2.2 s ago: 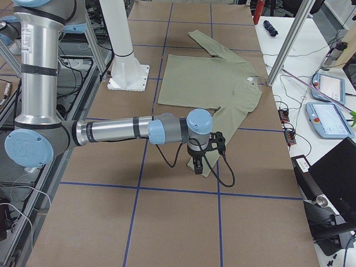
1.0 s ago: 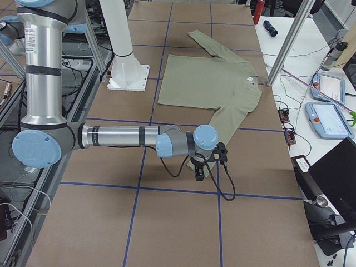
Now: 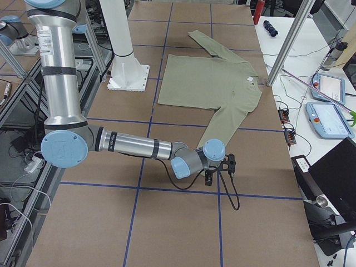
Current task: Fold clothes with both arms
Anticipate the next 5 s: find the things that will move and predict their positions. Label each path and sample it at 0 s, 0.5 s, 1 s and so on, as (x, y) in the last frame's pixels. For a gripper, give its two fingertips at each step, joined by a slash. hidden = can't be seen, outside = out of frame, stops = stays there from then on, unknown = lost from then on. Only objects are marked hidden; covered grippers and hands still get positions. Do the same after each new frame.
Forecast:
robot's right gripper: (208, 163)/(208, 180) (210, 160)/(208, 176) (212, 161)/(209, 177) (210, 164)/(207, 178) (208, 164)/(206, 176) (207, 166)/(205, 177) (206, 167)/(204, 177) (205, 172)/(205, 172) (207, 162)/(207, 163) (214, 135)/(214, 135) (225, 92)/(225, 92)

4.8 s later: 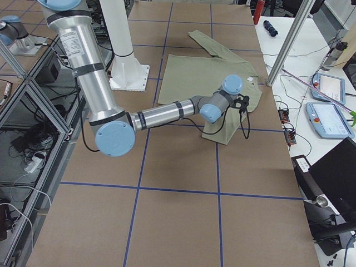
robot's left gripper: outside outside outside outside outside (206, 2)/(204, 4) (202, 14)/(201, 16) (199, 23)/(198, 26) (197, 27)/(196, 30) stops
robot's right gripper: (222, 106)/(222, 107) (227, 69)/(227, 70) (224, 52)/(224, 52) (218, 48)/(217, 49) (217, 47)/(217, 47) (217, 42)/(216, 49) (218, 39)/(215, 50) (220, 47)/(216, 58) (221, 53)/(217, 64) stops

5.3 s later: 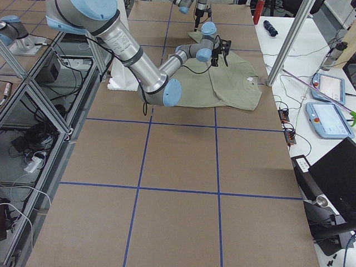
robot's left gripper: (195, 29)/(194, 32) (194, 30)/(194, 32) (195, 30)/(194, 33) (195, 32)/(195, 32) (196, 31)/(196, 31) (202, 31)/(202, 31) (210, 36)/(210, 36) (218, 48)/(218, 48) (217, 74)/(217, 74) (218, 86)/(218, 86) (215, 89)/(216, 90)
robot's right gripper: (220, 55)/(217, 66) (220, 55)/(217, 66) (220, 55)/(217, 66) (219, 57)/(216, 68) (218, 57)/(214, 69) (219, 62)/(216, 74) (226, 75)/(223, 88) (233, 89)/(230, 104) (236, 97)/(234, 113) stops

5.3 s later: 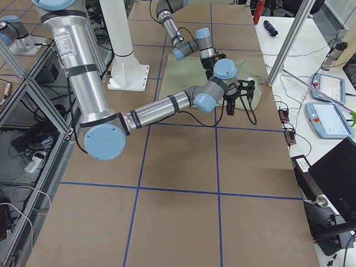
robot's left gripper: (213, 88)/(215, 89) (205, 78)/(207, 78) (203, 63)/(204, 63) (199, 55)/(200, 55) (199, 55)/(200, 55) (199, 55)/(201, 55) (199, 54)/(200, 54) (199, 54)/(200, 54) (196, 54)/(198, 54) (180, 57)/(183, 59) (170, 57)/(172, 60)
robot's right gripper: (235, 97)/(232, 113) (223, 94)/(219, 109) (200, 89)/(194, 102) (175, 92)/(168, 102) (162, 93)/(155, 103) (160, 97)/(154, 105) (160, 99)/(155, 105) (159, 102)/(158, 103) (159, 100)/(158, 100) stops

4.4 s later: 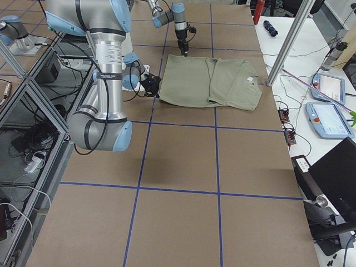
olive green long-sleeve shirt: (210, 83) (210, 83) (210, 83) (210, 83) (209, 82) (209, 81) (209, 81) (209, 81) (209, 81) (217, 82) (223, 82)
robot's left gripper: (183, 56)/(186, 57) (170, 57)/(173, 60) (167, 55)/(170, 58) (167, 55)/(169, 58) (167, 55)/(168, 56) (166, 54)/(166, 54) (163, 49)/(163, 49) (160, 45)/(160, 45) (171, 45)/(171, 45) (198, 43)/(198, 43) (219, 44)/(219, 44)
robot's right gripper: (158, 98)/(158, 98) (159, 97)/(158, 97) (158, 97)/(158, 97) (159, 97)/(158, 97) (159, 96)/(158, 96) (158, 96)/(158, 96) (155, 94)/(155, 94) (153, 91)/(153, 91) (164, 89)/(164, 89) (189, 91)/(189, 91) (221, 94)/(221, 94)

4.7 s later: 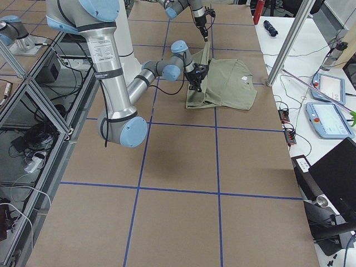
robot's left gripper: (207, 42)/(207, 42) (224, 46)/(225, 46) (232, 50)/(232, 50) (234, 51)/(234, 51) stops
robot's right gripper: (202, 92)/(202, 92) (229, 97)/(229, 97) (241, 102)/(241, 102) (243, 105)/(243, 105) (243, 103)/(242, 104) (232, 94)/(227, 104) (216, 96)/(209, 106) (210, 100)/(204, 109) (208, 102)/(202, 110) (207, 103)/(201, 110) (204, 106)/(201, 109)

